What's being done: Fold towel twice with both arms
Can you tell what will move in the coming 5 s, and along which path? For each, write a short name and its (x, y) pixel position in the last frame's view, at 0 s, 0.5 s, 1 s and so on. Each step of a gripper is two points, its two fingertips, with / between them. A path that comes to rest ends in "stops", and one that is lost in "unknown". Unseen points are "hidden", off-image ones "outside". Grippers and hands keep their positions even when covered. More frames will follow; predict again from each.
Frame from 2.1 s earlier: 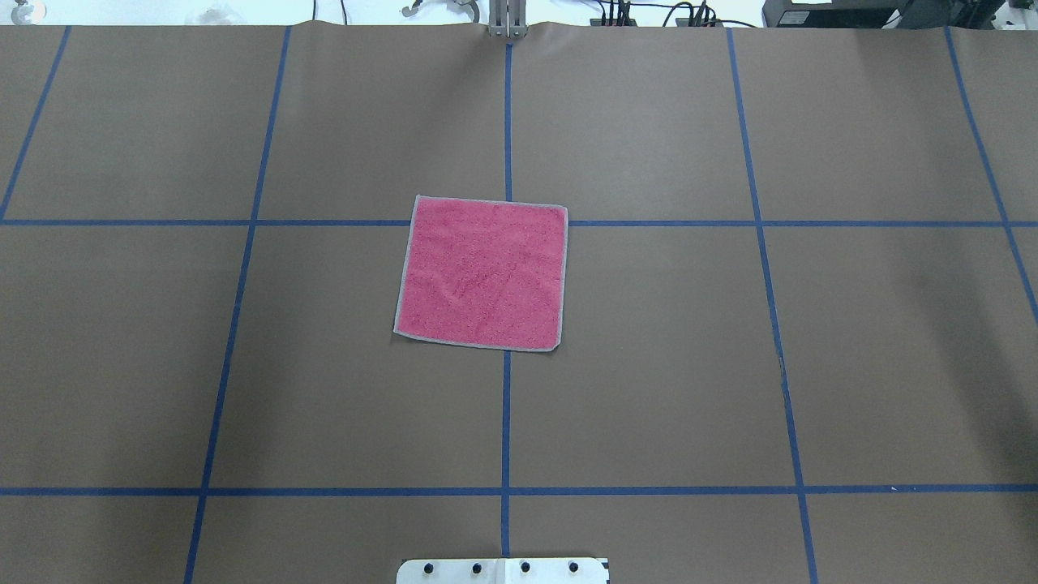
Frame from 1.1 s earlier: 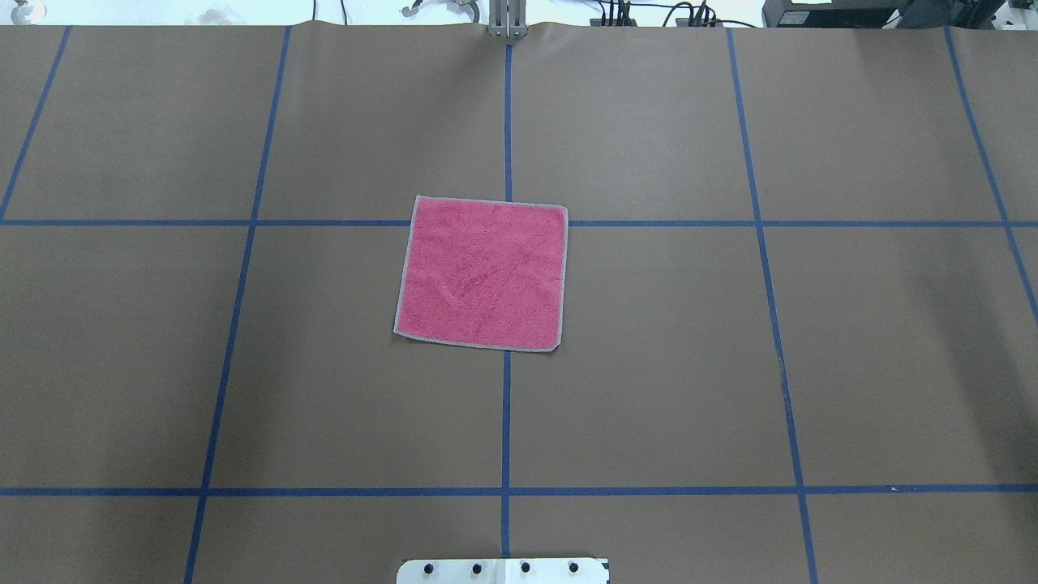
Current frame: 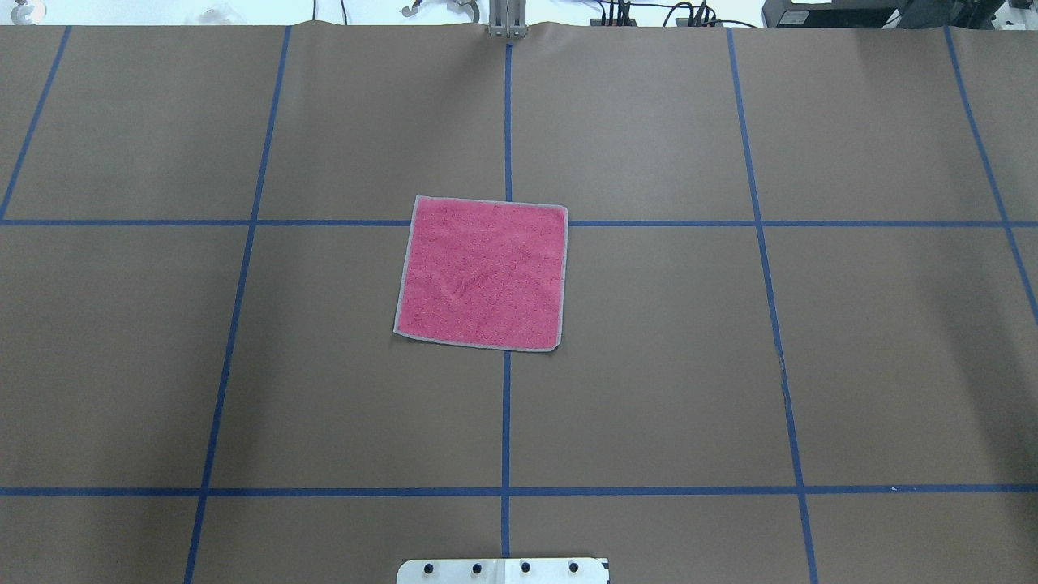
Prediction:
robot's left gripper: outside outside outside outside/(27, 222) (148, 255)/(204, 223) (242, 271)/(295, 234) (280, 280)/(329, 241) stops
robot's right gripper: outside (1019, 267)/outside (847, 249)/(900, 273) (679, 283)/(735, 309) (578, 327)/(632, 363) (539, 332)/(590, 368) (528, 319)/(575, 353) (535, 321)/(571, 352) (540, 323)/(569, 352) stops

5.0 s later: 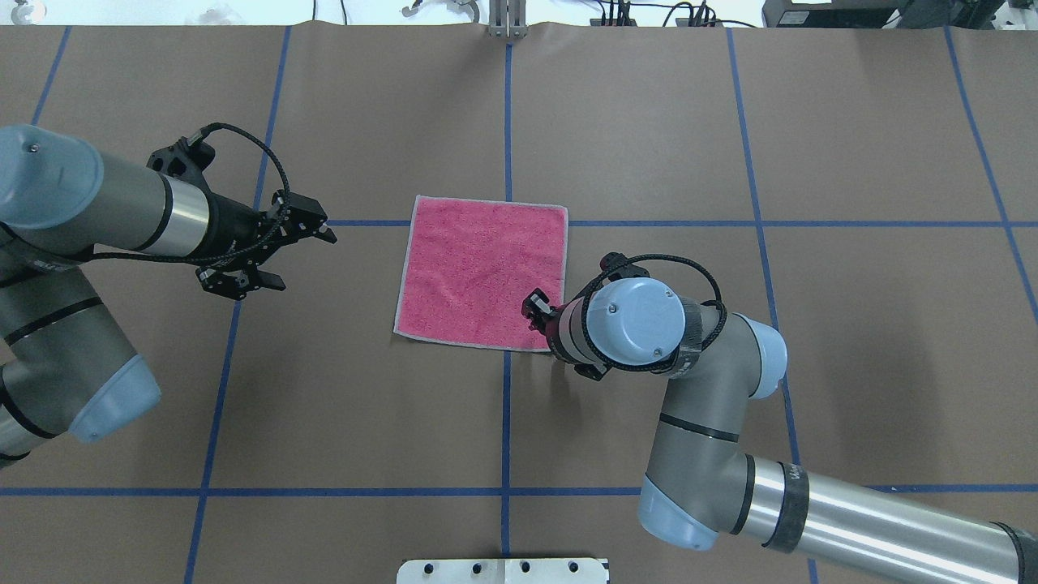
robot's left gripper: (284, 283)/(331, 240) (285, 283)/(331, 239) (286, 282)/(333, 239) (298, 294)/(345, 253) (341, 346)/(386, 308) (381, 373)/(423, 340) (400, 368)/(436, 340) (406, 364)/(434, 342) (411, 360)/(432, 344) (412, 359)/(430, 345) (422, 352)/(422, 352)
robot's right gripper: (535, 326)/(561, 352) (537, 329)/(559, 352) (550, 341)/(551, 341) (552, 339)/(552, 339) (561, 341)/(561, 341) (563, 341)/(564, 341) (571, 343)/(572, 343) stops

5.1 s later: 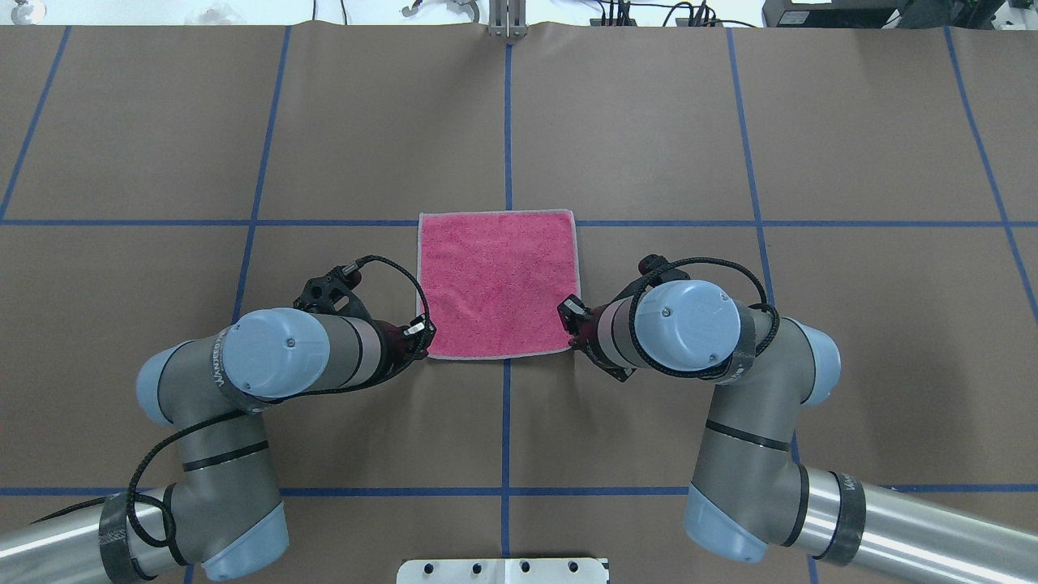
pink and grey towel: (498, 286) (504, 289) (510, 292) (516, 295) (516, 288) (517, 281) (517, 274) (517, 270) stops
robot's left gripper: (422, 352)/(422, 352) (433, 350)/(433, 350) (441, 354)/(441, 354) (441, 343)/(441, 343) (442, 310)/(442, 310) (441, 284)/(441, 284) (442, 261)/(442, 261) (438, 253)/(438, 253) (440, 249)/(440, 249) (440, 246)/(441, 245) (422, 251)/(455, 218)
robot's right gripper: (576, 342)/(576, 342) (591, 346)/(591, 346) (599, 354)/(599, 354) (592, 328)/(592, 328) (586, 292)/(586, 292) (586, 271)/(586, 271) (588, 253)/(588, 254) (589, 249)/(589, 249) (587, 244)/(587, 245) (581, 230)/(593, 251) (572, 210)/(602, 259)

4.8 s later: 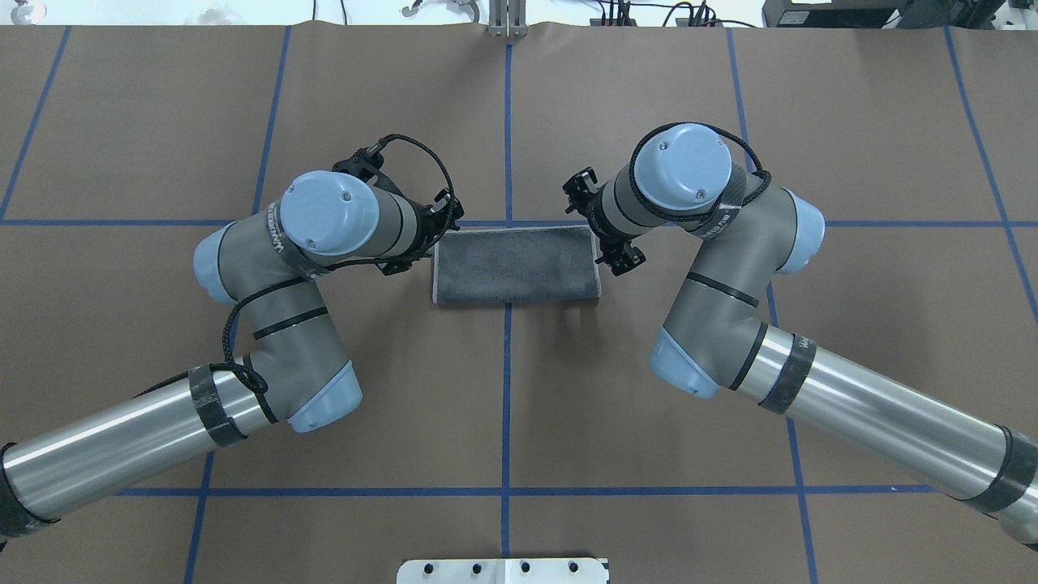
pink and grey towel: (516, 264) (516, 264) (516, 264) (516, 264) (516, 264) (516, 264) (516, 266) (516, 289) (517, 324) (516, 355) (508, 368)
robot's left gripper: (429, 250)/(451, 228) (417, 249)/(458, 206) stops
robot's right gripper: (573, 215)/(599, 257) (574, 213)/(604, 264) (583, 258)/(609, 304) (585, 278)/(607, 318) (586, 281)/(606, 317) (588, 290)/(597, 307) (591, 297)/(591, 298) (593, 320)/(593, 321) (563, 384)/(564, 385) (524, 423)/(524, 424) (500, 428)/(508, 441)

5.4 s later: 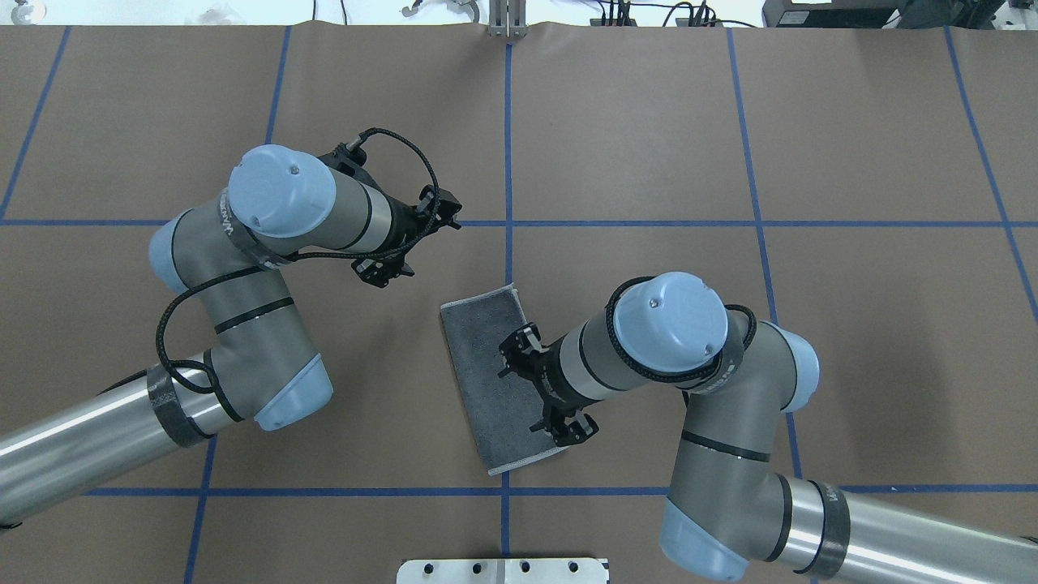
pink and grey towel: (503, 378) (503, 378) (503, 378) (503, 378) (503, 378) (503, 378) (504, 378) (505, 378) (507, 372) (508, 360) (508, 349)
robot's left gripper: (412, 269)/(454, 226) (431, 299)/(478, 264) (437, 307)/(481, 284) (436, 309)/(475, 293) (432, 310)/(465, 300) (436, 312)/(462, 303) (438, 313)/(459, 306) (450, 311)/(451, 310) (464, 301)/(464, 301) (481, 278)/(481, 278) (485, 263)/(492, 261)
robot's right gripper: (505, 381)/(531, 425) (528, 316)/(562, 375) (539, 291)/(573, 349) (542, 288)/(576, 346) (543, 287)/(577, 346) (544, 286)/(577, 345) (548, 286)/(582, 344) (554, 286)/(587, 344) (559, 285)/(593, 343) (568, 281)/(601, 340) (581, 275)/(614, 333)

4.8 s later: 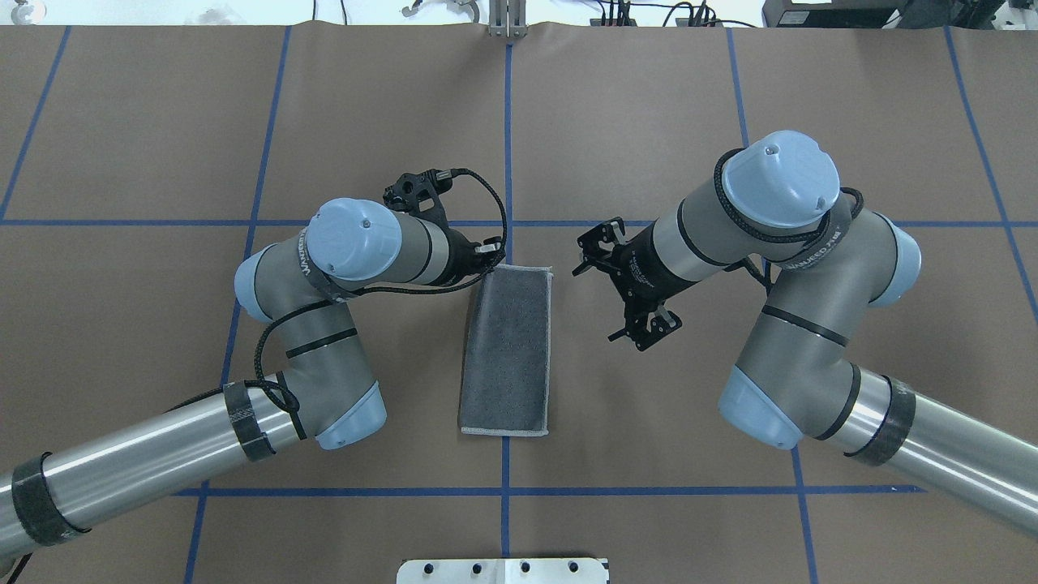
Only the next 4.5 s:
robot's left gripper: (487, 267)/(488, 266) (469, 264)/(496, 254) (409, 297)/(457, 271) (431, 353)/(469, 325) (446, 395)/(475, 374) (450, 412)/(477, 394) (455, 424)/(480, 407) (461, 431)/(481, 417) (470, 427)/(474, 424) (478, 423)/(478, 423)
robot's right gripper: (579, 276)/(612, 335) (582, 271)/(615, 330) (593, 244)/(625, 305) (602, 221)/(633, 282) (621, 224)/(653, 283) (637, 217)/(672, 273) stops

